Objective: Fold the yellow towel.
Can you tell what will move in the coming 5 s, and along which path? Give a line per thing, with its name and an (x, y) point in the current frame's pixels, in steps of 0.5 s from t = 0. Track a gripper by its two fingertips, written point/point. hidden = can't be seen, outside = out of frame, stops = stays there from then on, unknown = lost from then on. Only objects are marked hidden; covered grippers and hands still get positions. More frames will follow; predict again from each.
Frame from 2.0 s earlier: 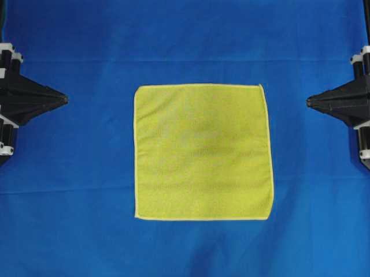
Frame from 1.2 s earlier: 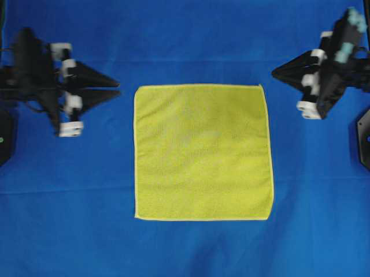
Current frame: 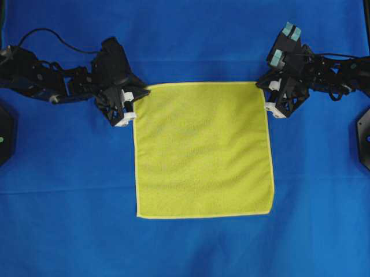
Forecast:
yellow towel: (203, 150) (204, 149) (205, 149) (205, 158) (204, 173) stops
robot's left gripper: (146, 85)/(149, 95) (149, 85)/(150, 90) (150, 82)/(151, 87) (149, 142)/(149, 146) (146, 194)/(144, 199) (145, 198)/(143, 206) (147, 179)/(139, 212) (150, 133)/(149, 163) (141, 135)/(142, 158) (141, 147)/(141, 158) (139, 150)/(139, 156)
robot's right gripper: (257, 90)/(263, 79) (264, 88)/(269, 80) (269, 80)/(274, 71) (271, 134)/(273, 124) (277, 187)/(277, 176) (273, 195)/(273, 183) (274, 204)/(273, 170) (263, 156)/(271, 126) (259, 154)/(269, 125) (265, 155)/(268, 144) (267, 152)/(270, 141)

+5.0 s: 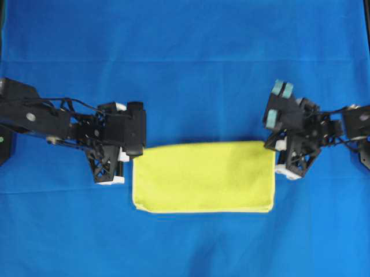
yellow towel: (204, 177) (205, 147) (213, 125) (219, 114) (235, 115) (255, 118) (274, 122) (245, 124) (226, 124) (221, 123) (218, 123)
robot's left gripper: (139, 150)/(139, 156) (134, 141)/(134, 148) (143, 142)/(142, 149) (189, 175)/(187, 182) (219, 186)/(217, 193) (255, 192)/(253, 200) (284, 196)/(282, 203) (226, 186)/(225, 193) (206, 187)/(205, 194) (201, 181)/(193, 220) (193, 175)/(185, 217)
robot's right gripper: (267, 152)/(270, 141) (274, 137)/(277, 125) (270, 105)/(276, 94) (248, 46)/(255, 36) (219, 36)/(226, 25) (246, 40)/(253, 29) (270, 49)/(277, 38) (218, 52)/(224, 41) (206, 54)/(211, 44) (201, 61)/(218, 32) (209, 69)/(225, 38)

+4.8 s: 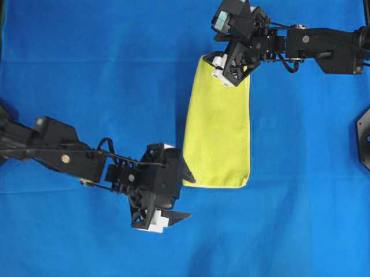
yellow towel: (219, 123) (217, 123) (216, 122) (216, 122) (216, 122) (216, 122) (216, 122) (216, 122) (216, 120) (217, 114) (218, 115)
robot's left gripper: (196, 179)/(189, 219) (184, 155)/(178, 197) (169, 136)/(165, 177) (171, 119)/(169, 161) (149, 88)/(150, 132) (150, 86)/(151, 130) (171, 49)/(182, 86) (180, 39)/(194, 70) (184, 43)/(193, 61) (192, 54)/(194, 58) (191, 41)/(193, 46)
robot's right gripper: (203, 63)/(220, 33) (227, 89)/(241, 56) (256, 108)/(269, 75) (257, 107)/(266, 70) (280, 104)/(286, 62) (279, 109)/(284, 67) (261, 76)/(276, 42) (245, 74)/(260, 45) (238, 72)/(249, 51) (241, 68)/(246, 58) (245, 48)/(251, 38)

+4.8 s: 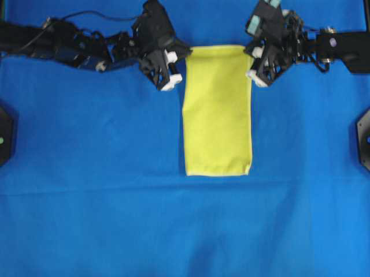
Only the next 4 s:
yellow towel: (217, 111) (218, 121) (219, 131) (219, 137) stops
robot's left gripper: (191, 48)/(193, 53) (189, 47)/(191, 52) (185, 106)/(185, 111) (183, 153)/(182, 158) (185, 149)/(183, 168) (175, 141)/(171, 169) (126, 113)/(122, 145) (63, 93)/(62, 124) (57, 95)/(56, 125)
robot's right gripper: (244, 55)/(250, 46) (245, 54)/(250, 44) (254, 112)/(257, 100) (253, 151)/(255, 139) (251, 163)/(253, 143) (256, 168)/(259, 134) (309, 123)/(314, 82) (332, 111)/(338, 73) (326, 104)/(334, 70)

